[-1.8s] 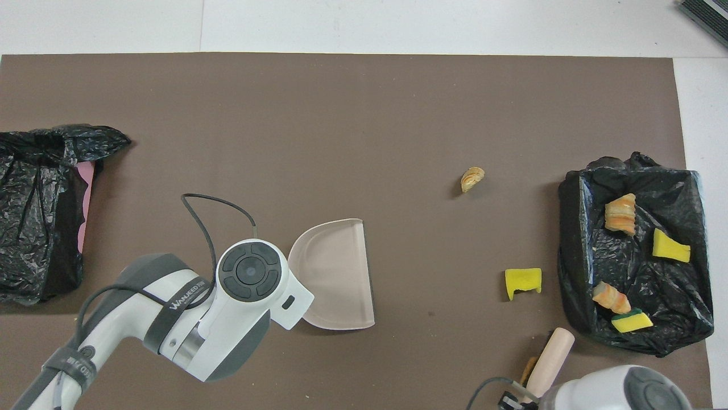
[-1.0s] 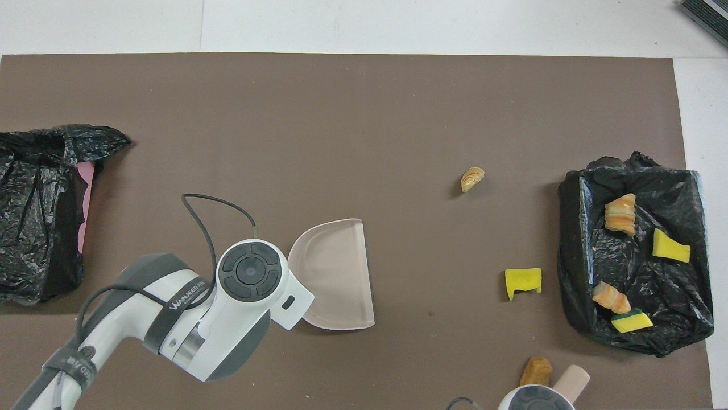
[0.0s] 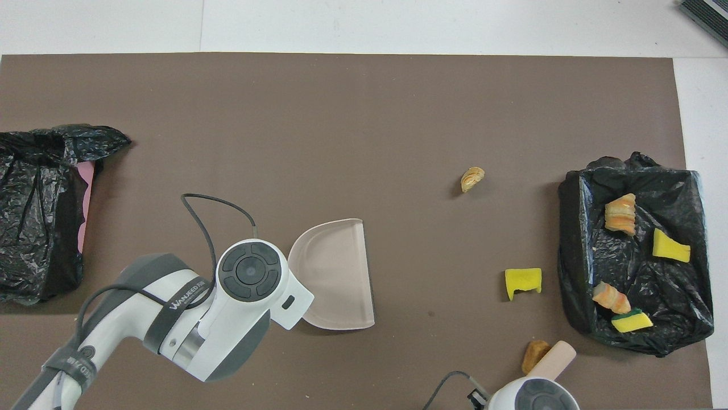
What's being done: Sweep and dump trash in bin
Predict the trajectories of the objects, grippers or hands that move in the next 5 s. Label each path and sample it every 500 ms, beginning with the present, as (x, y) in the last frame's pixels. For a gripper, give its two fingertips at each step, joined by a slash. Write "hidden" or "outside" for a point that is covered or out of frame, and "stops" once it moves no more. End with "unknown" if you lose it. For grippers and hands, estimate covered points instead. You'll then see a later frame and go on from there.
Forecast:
beige hand brush: (527, 388) (521, 354) (508, 327) (472, 306) (432, 307) (412, 306) (458, 298) (445, 297) (402, 306) (456, 271) (520, 222)
yellow sponge piece: (523, 281) (523, 281) (506, 269) (456, 249) (408, 245) (379, 245) (381, 245) (386, 245) (349, 243) (340, 243) (340, 243)
brown nugget: (536, 359) (536, 330) (515, 294) (468, 268) (444, 265) (414, 273) (402, 275) (400, 276) (358, 292) (348, 296) (348, 296)
robot's right gripper: outside (501, 393)/(491, 383) (486, 366)/(476, 358) (466, 351)/(454, 347) (439, 352)/(427, 350) (414, 359)/(401, 360) (484, 346)/(471, 349) (465, 340)/(453, 344) (416, 347)/(405, 351) (476, 322)/(464, 326) (547, 256)/(534, 260)

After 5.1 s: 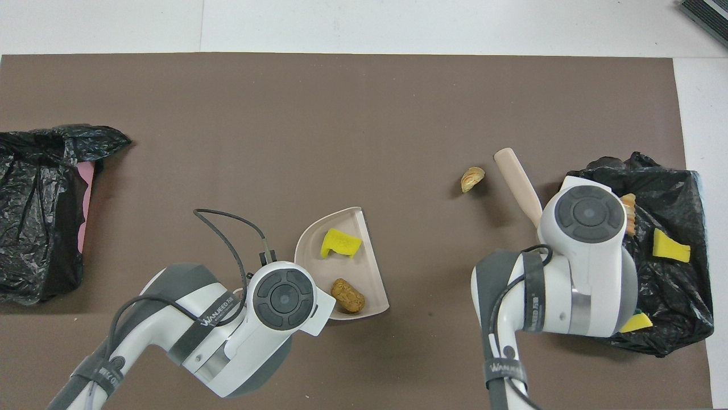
beige dustpan: (330, 268) (330, 268) (330, 268) (329, 266) (329, 262) (326, 253) (315, 235) (295, 209) (248, 188) (174, 187) (86, 194)
beige hand brush: (536, 208) (480, 229) (420, 267) (401, 300) (406, 312) (413, 309) (402, 320) (385, 328) (354, 342) (343, 348) (344, 351)
yellow sponge piece: (340, 243) (340, 243) (340, 243) (337, 238) (334, 230) (331, 223) (321, 205) (305, 178) (265, 155) (195, 152) (107, 160)
brown nugget: (348, 296) (348, 296) (348, 296) (348, 294) (348, 290) (345, 281) (335, 263) (313, 240) (263, 223) (187, 224) (98, 233)
pale dumpling: (472, 179) (442, 198) (384, 240) (363, 255) (361, 249) (358, 241) (349, 224) (331, 199) (289, 181) (218, 180) (130, 187)
robot's left gripper: (275, 292)/(271, 278) (275, 292)/(271, 278) (275, 291)/(271, 278) (275, 290)/(272, 276) (276, 288)/(272, 274) (274, 281)/(270, 267) (261, 261)/(258, 248) (240, 229)/(238, 216) (184, 195)/(184, 180) (113, 190)/(115, 174) (11, 201)/(12, 184)
robot's right gripper: (558, 248)/(546, 252) (496, 253)/(486, 258) (436, 306)/(426, 312) (432, 345)/(421, 349) (423, 365)/(410, 367) (426, 368)/(413, 369) (414, 378)/(401, 378) (393, 382)/(380, 382) (367, 393)/(354, 394) (352, 393)/(339, 393) (365, 387)/(333, 388)

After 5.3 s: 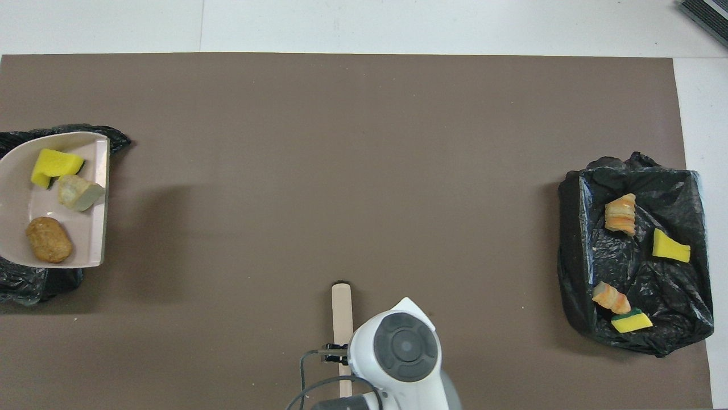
beige dustpan: (36, 199) (3, 206) hidden hidden hidden hidden hidden hidden hidden hidden (8, 212)
yellow sponge piece: (56, 166) (1, 171) hidden hidden hidden hidden hidden hidden hidden hidden hidden
brown nugget: (49, 239) (1, 254) hidden hidden hidden (18, 224) (18, 224) (18, 224) (18, 224) (18, 224) hidden
pale dumpling: (80, 192) (13, 201) hidden hidden (12, 179) (17, 190) (17, 190) (17, 190) (17, 190) (17, 190) hidden
robot's right gripper: (383, 360)/(340, 357) (450, 328)/(403, 312) (531, 285)/(478, 276) (598, 248)/(539, 236) (614, 236)/(552, 224) (614, 226)/(553, 218) (616, 216)/(553, 209) (615, 216)/(552, 210) (615, 223)/(547, 223) (626, 226)/(558, 228) (636, 231)/(567, 234)

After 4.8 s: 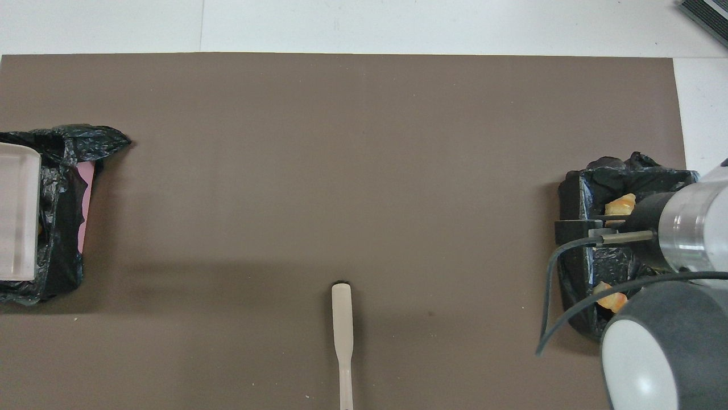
beige dustpan: (2, 211) (20, 214) (49, 221) (109, 227) (182, 217) (239, 208) (285, 188) (314, 182) (328, 188) (338, 194) (338, 194)
robot's left gripper: outside outside outside (20, 235)/(20, 217) (105, 236)/(101, 221) (180, 236)/(174, 223) (238, 230)/(228, 220) (294, 238)/(281, 232) (328, 240)/(314, 239) (341, 235)/(308, 234) (288, 190)/(245, 196)
robot's right gripper: (629, 228)/(561, 230) (646, 231)/(579, 234) (654, 230)/(587, 232) (652, 234)/(585, 237) (671, 234)/(607, 235) (705, 222)/(637, 225) outside/(662, 210) outside/(660, 198) (727, 203)/(655, 201) outside/(669, 199) outside/(663, 223)

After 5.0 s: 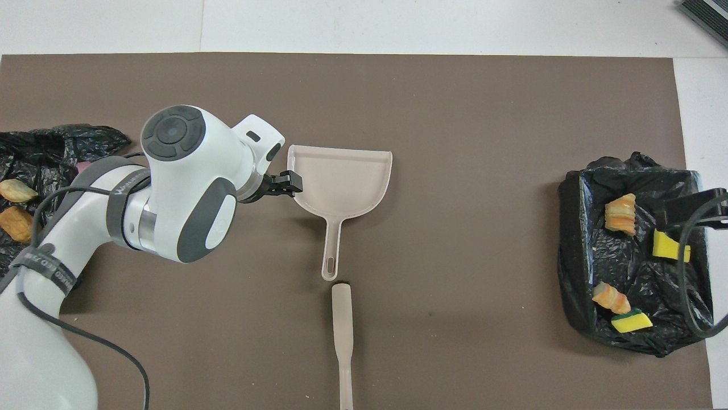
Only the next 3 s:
robot's left gripper: (289, 190)/(246, 196) (223, 167)/(178, 165) (147, 157)/(93, 153) (97, 183)/(35, 182) (82, 201)/(16, 199) (72, 211)/(4, 210) (72, 209)/(2, 208)

